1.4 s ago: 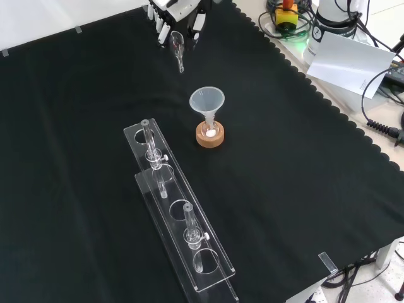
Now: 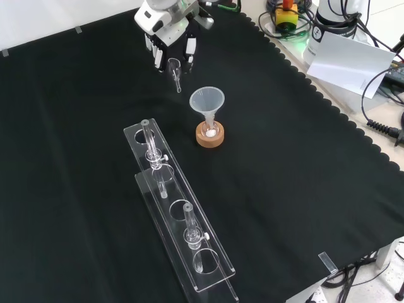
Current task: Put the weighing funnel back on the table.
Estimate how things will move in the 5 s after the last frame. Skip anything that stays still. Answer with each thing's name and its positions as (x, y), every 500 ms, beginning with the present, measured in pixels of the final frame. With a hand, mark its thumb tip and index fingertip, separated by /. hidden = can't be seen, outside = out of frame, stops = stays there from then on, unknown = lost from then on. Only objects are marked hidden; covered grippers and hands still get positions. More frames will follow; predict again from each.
glass weighing funnel: (175, 72) (175, 83) (174, 95) (173, 105) (173, 112) (175, 116) (175, 117) (174, 118) (172, 119) stops
five-fingered robot hand: (187, 70)/(162, 71) (186, 81)/(161, 82) (185, 92)/(161, 94) (184, 103)/(160, 105) (184, 109)/(160, 111) (185, 112)/(162, 115) (186, 115)/(162, 117) (184, 116)/(160, 117) (183, 115)/(157, 118) (185, 110)/(153, 116) (183, 94)/(147, 101)

